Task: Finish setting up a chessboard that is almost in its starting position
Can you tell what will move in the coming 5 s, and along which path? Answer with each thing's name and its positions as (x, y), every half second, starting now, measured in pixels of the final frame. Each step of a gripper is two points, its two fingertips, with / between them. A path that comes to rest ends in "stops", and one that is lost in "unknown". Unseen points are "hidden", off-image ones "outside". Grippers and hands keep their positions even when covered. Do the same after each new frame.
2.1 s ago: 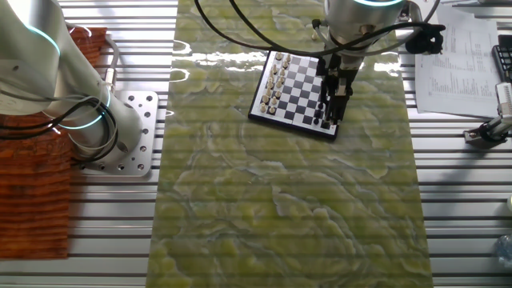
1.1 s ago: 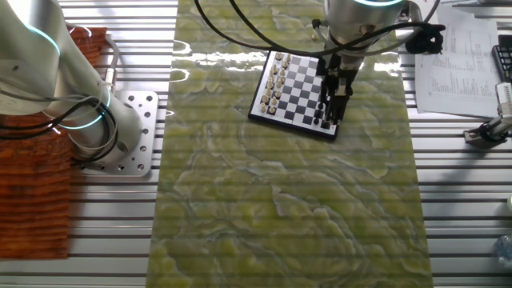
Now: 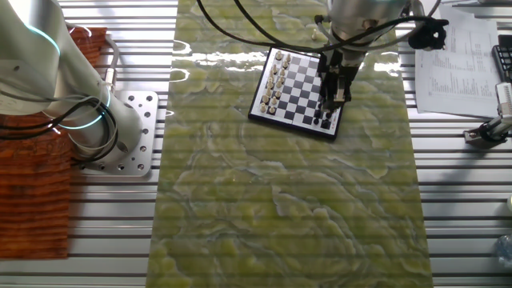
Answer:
gripper: (325, 89)/(326, 108) (326, 97)/(326, 98) (324, 85)/(324, 85) (338, 61)/(338, 61) (341, 55)/(341, 55) (342, 58)/(342, 58) (343, 58)/(343, 58) (337, 46)/(337, 46) (323, 37)/(323, 37) (317, 37)/(317, 37) (313, 33)/(313, 33)

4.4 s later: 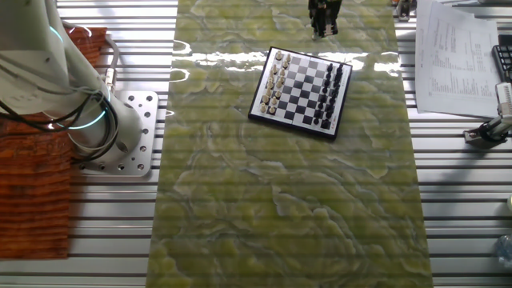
gripper: (317, 37)/(317, 37) (315, 35)/(315, 35) (312, 27)/(314, 31) (312, 27)/(313, 30) (311, 27)/(312, 31) (312, 27)/(313, 31) (318, 34)/(320, 39) (322, 26)/(326, 38) (321, 22)/(323, 29) (321, 25)/(323, 31) (321, 27)/(323, 33)

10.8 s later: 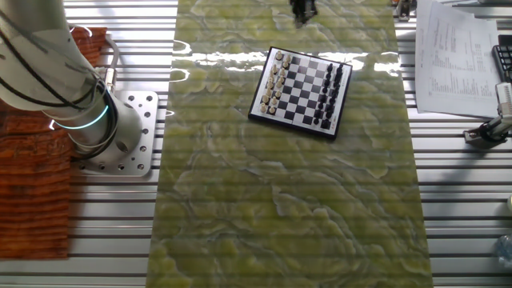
white chess piece: (298, 25) (288, 33) (282, 43) (280, 50) (278, 56) (278, 60) stops
gripper: (300, 25)/(300, 26) (287, 31)/(288, 33) (282, 41)/(282, 42) (280, 48)/(281, 49) (278, 53)/(279, 55) (278, 56)/(278, 58) stops

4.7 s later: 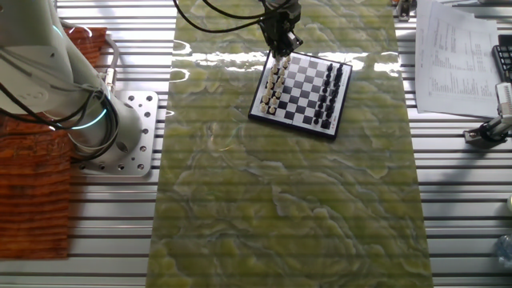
gripper: (277, 58)/(278, 59) (277, 58)/(278, 59) (277, 59)/(278, 60) (277, 60)/(278, 61) (276, 60)/(277, 61) (276, 60)/(277, 61) (275, 58)/(279, 62) (274, 55)/(279, 60) (273, 48)/(278, 53) (270, 38)/(270, 38) (276, 32)/(276, 32)

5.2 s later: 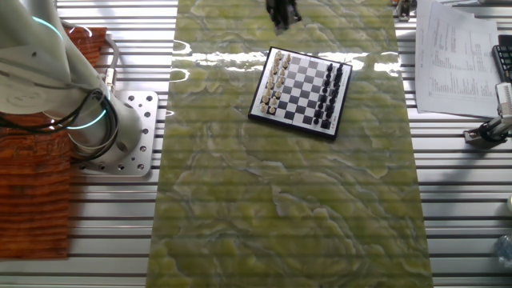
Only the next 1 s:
gripper: (285, 38)/(285, 38) (298, 64)/(298, 64) (304, 70)/(304, 70)

